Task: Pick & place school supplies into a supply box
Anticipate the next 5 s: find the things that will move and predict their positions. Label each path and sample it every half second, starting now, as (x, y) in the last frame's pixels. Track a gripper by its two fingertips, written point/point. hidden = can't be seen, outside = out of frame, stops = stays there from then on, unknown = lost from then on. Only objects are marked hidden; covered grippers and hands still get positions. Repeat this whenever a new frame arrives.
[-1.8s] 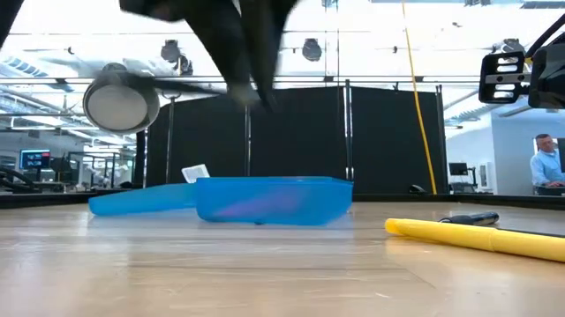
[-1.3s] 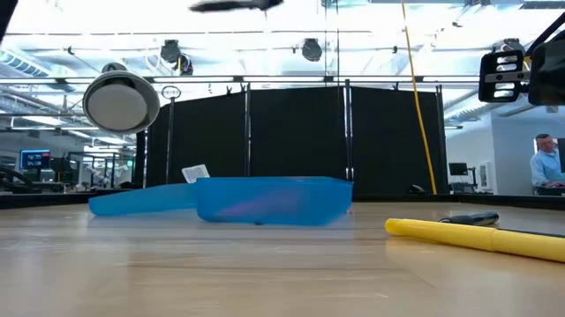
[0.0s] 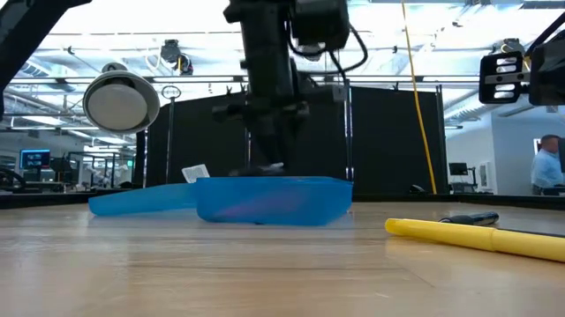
robot's left gripper: (280, 173)/(287, 172) (269, 190)/(276, 190) (268, 191)/(282, 191) (268, 81)/(284, 76) outside (187, 106)/(187, 105) (259, 192)/(259, 192) (312, 209)/(312, 209) (312, 170)/(312, 170) outside outside
robot's right gripper: (552, 95)/(552, 95) (551, 92)/(551, 92) (551, 92)/(551, 92) (552, 92)/(552, 92) (557, 110)/(557, 110) (548, 86)/(548, 86) (486, 59)/(486, 59) (486, 56)/(486, 56) (486, 56)/(486, 56) (486, 56)/(486, 56) (484, 41)/(484, 41)

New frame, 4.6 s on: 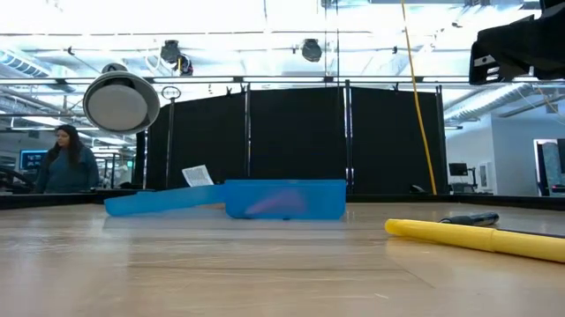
robot's left gripper: outside outside (161, 75)/(160, 74) (161, 76)/(160, 75) (164, 97)/(162, 97) (159, 118)/(157, 119) (162, 116)/(160, 117) (165, 120)/(163, 121) (164, 123)/(162, 124) (165, 120)/(163, 120) (165, 118)/(164, 117)
robot's right gripper: (486, 51)/(486, 51) (483, 32)/(483, 32) outside outside (453, 29)/(453, 29) (461, 168)/(461, 168) (381, 100)/(383, 103) (466, 140)/(466, 140) (493, 147)/(492, 148) (498, 151)/(465, 154) (531, 210)/(477, 204)

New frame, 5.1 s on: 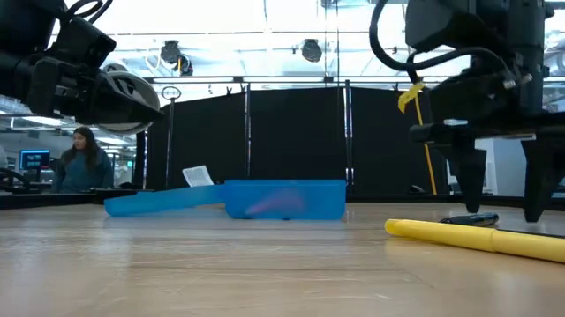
black pen: (469, 220) (469, 220) (459, 220) (460, 220) (447, 222) (417, 220) (384, 217) (378, 217) stops
robot's left gripper: (166, 114)/(165, 114) (167, 111)/(166, 110) (167, 111)/(166, 111) (167, 111)/(165, 111) (167, 111)/(165, 111) (167, 111)/(166, 110) (167, 111)/(166, 110) (167, 111)/(166, 110) (165, 120)/(163, 119) (161, 129)/(159, 129) (161, 129)/(159, 129)
robot's right gripper: (531, 218)/(478, 211) (501, 222)/(451, 213) (503, 222)/(453, 219) (491, 227)/(452, 224) (481, 239)/(474, 238) (448, 180)/(447, 180) (422, 169)/(421, 169) (394, 171)/(377, 168) (402, 183)/(380, 184) (398, 196)/(376, 194) (412, 229)/(389, 225)

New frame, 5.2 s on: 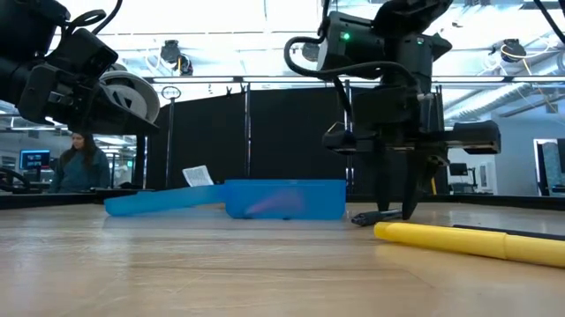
black pen: (378, 217) (380, 217) (382, 218) (384, 217) (383, 217) (381, 217) (379, 216) (377, 216) (380, 216) (385, 216) (393, 216)
robot's right gripper: (429, 242)/(411, 240) (430, 249)/(427, 248) (413, 218)/(410, 218) (396, 200)/(396, 200) (403, 200)/(385, 198) (382, 191)/(368, 187) (425, 215)/(380, 207) (412, 211)/(365, 199) (410, 219)/(370, 211) (431, 231)/(393, 226) (426, 231)/(414, 229)

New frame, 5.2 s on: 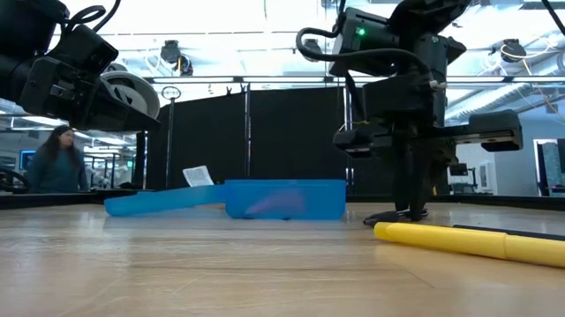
black pen: (395, 217) (387, 215) (391, 213) (363, 156) (325, 102) (292, 135) (290, 187) hidden hidden hidden hidden
robot's left gripper: (162, 123)/(161, 123) (162, 124)/(160, 123) (162, 124)/(160, 123) (162, 122)/(161, 122) (163, 121)/(161, 120) (160, 129)/(158, 128) (155, 141)/(153, 140) stops
robot's right gripper: (416, 229)/(413, 229) (404, 216)/(400, 216) (409, 213)/(406, 212) (387, 157)/(384, 157) (336, 101)/(334, 101) (308, 137)/(306, 137) (310, 195)/(308, 195) (308, 203)/(301, 203) (310, 189)/(293, 187) (280, 62)/(276, 65) (336, 77)/(336, 77)

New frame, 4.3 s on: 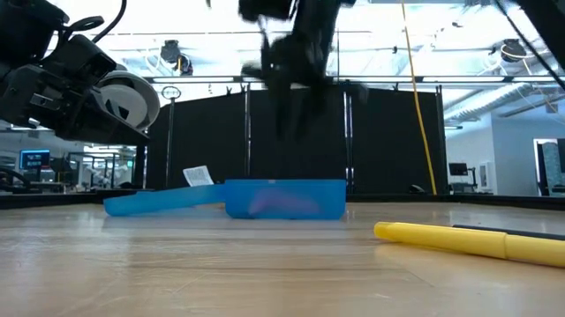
robot's left gripper: (151, 140)/(149, 139) (152, 140)/(149, 139) (158, 132)/(157, 130) (165, 127)/(165, 124) (238, 29)/(240, 23) (326, 7)/outside (386, 81)/(391, 75) (417, 88)/(420, 85) (455, 81)/(459, 74) (487, 119)/(497, 120) (465, 208)/(462, 240)
robot's right gripper: (299, 139)/(286, 135) (304, 47)/(304, 47) (368, 107)/(368, 107) (405, 127)/(405, 127) (426, 135)/(426, 135) (452, 95)/(452, 95) (451, 88)/(451, 88) (453, 96)/(453, 96) (455, 107)/(455, 107) stops

